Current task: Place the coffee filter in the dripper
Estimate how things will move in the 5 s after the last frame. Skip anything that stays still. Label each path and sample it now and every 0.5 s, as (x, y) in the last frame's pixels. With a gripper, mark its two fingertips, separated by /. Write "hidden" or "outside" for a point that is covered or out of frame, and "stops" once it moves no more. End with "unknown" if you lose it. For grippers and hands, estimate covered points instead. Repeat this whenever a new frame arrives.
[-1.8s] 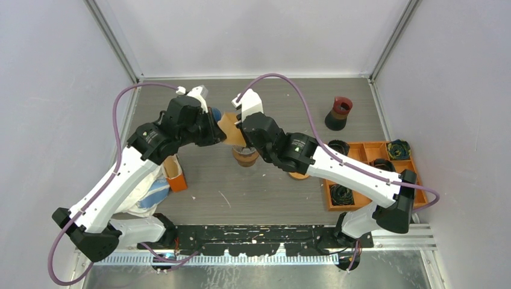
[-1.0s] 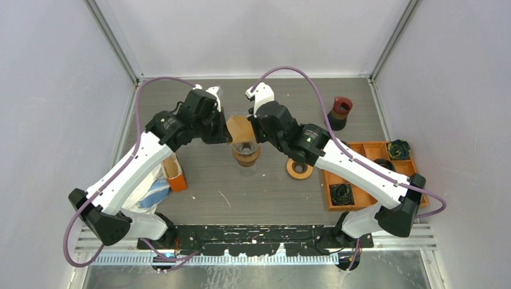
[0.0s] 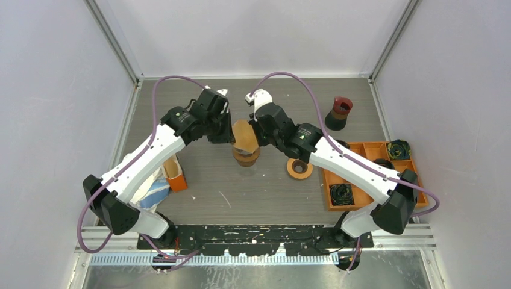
robot's left gripper: (233, 140)/(234, 140) (228, 140)/(237, 140) (223, 140)/(238, 139) (224, 143)/(238, 143) (223, 147)/(237, 147) (223, 147)/(237, 147) (224, 147)/(237, 147) (222, 147)/(238, 147) (220, 141)/(239, 140) (219, 146)/(237, 145) (219, 146)/(237, 145)
robot's right gripper: (256, 132)/(257, 131) (254, 135)/(259, 133) (254, 134)/(263, 130) (254, 137)/(262, 133) (254, 139)/(262, 135) (253, 141)/(262, 136) stops

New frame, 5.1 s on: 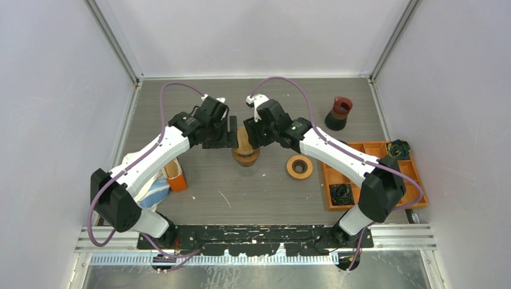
robot's left gripper: (219, 146)/(237, 145) (220, 144)/(240, 143) (219, 142)/(238, 140) (218, 143)/(238, 141) (218, 144)/(238, 142) (218, 145)/(238, 143) (218, 145)/(238, 143) (218, 144)/(238, 142) (216, 141)/(238, 139) (206, 144)/(228, 141) (210, 160)/(230, 159)
robot's right gripper: (251, 141)/(263, 135) (250, 140)/(263, 134) (250, 141)/(263, 134) (249, 141)/(262, 135) (247, 146)/(263, 136) (247, 150)/(264, 139) (248, 141)/(268, 130) (248, 140)/(268, 129) (248, 139)/(269, 128) (254, 141)/(275, 129) (262, 147)/(281, 135)

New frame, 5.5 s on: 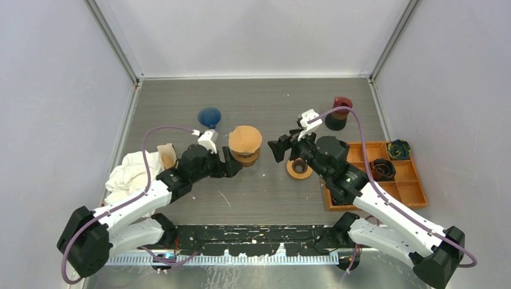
brown paper coffee filter: (245, 140) (245, 139) (248, 134) (258, 121) (262, 108) stops
glass dripper with wooden collar: (246, 154) (246, 153) (249, 149) (258, 135) (261, 123) stops
robot's left gripper: (225, 164)/(241, 165) (232, 165)/(242, 166) (237, 162)/(245, 162) (247, 149)/(255, 149) (250, 137)/(259, 137) (242, 141)/(252, 140) (211, 132)/(224, 130) (176, 122)/(200, 121) (150, 134)/(179, 134) stops
robot's right gripper: (269, 141)/(289, 131) (272, 140)/(294, 130) (276, 139)/(298, 129) (276, 138)/(298, 129) (278, 138)/(300, 129) (277, 136)/(299, 127) (286, 121)/(310, 116) (313, 100)/(338, 101) (336, 96)/(359, 101) (343, 102)/(359, 107) (346, 109)/(350, 110)

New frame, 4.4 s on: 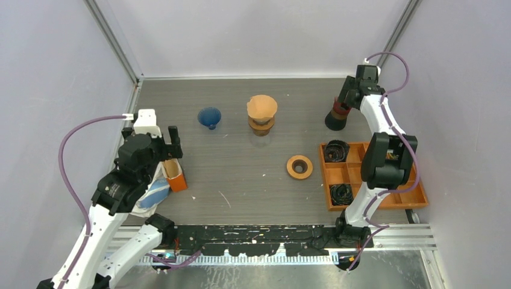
dark carafe with red rim: (339, 113) (337, 114) (332, 114) (313, 112) (300, 129) (279, 156) (256, 169) stops
robot's right gripper: (343, 101)/(360, 107) (345, 109)/(351, 110) (344, 109)/(347, 110) (323, 106)/(325, 107) (310, 120)/(313, 120) (287, 147)/(289, 146) (262, 160)/(264, 158) (259, 160)/(261, 158) (257, 160)/(261, 158) (255, 159)/(264, 152) (272, 148)/(287, 142)

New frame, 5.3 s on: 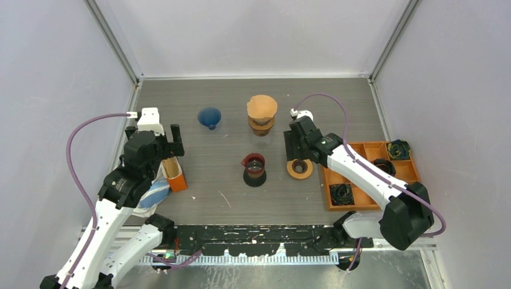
wooden ring holder: (299, 167) (299, 167) (299, 167) (299, 167) (298, 162) (284, 155) (269, 152) (256, 157) stops
robot's right gripper: (290, 154)/(307, 151) (302, 159)/(318, 160) (302, 165)/(316, 165) (303, 168)/(312, 168) (303, 163)/(312, 163) (294, 151)/(303, 150) (271, 151)/(280, 149) (261, 155)/(270, 152) (259, 158)/(268, 154) (258, 157)/(267, 154) (255, 155)/(270, 149)

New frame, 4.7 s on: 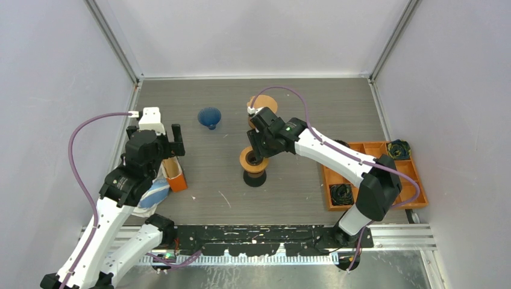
blue cone dripper: (209, 117) (209, 117) (209, 117) (209, 117) (209, 117) (209, 115) (206, 113) (210, 117) (230, 133) (249, 146) (253, 149)
robot's left gripper: (151, 138)/(180, 137) (154, 138)/(182, 137) (171, 130)/(196, 126) (184, 127)/(198, 119) (195, 122)/(201, 117) (201, 119)/(202, 118) (197, 118)/(198, 117) (201, 121)/(202, 121) (221, 135)/(221, 135) (238, 144)/(239, 144) (243, 146)/(244, 146)
robot's right gripper: (256, 157)/(268, 152) (259, 150)/(276, 144) (271, 151)/(294, 144) (277, 146)/(301, 140) (277, 146)/(302, 140) (278, 147)/(302, 141) (277, 148)/(301, 142) (273, 149)/(297, 142) stops

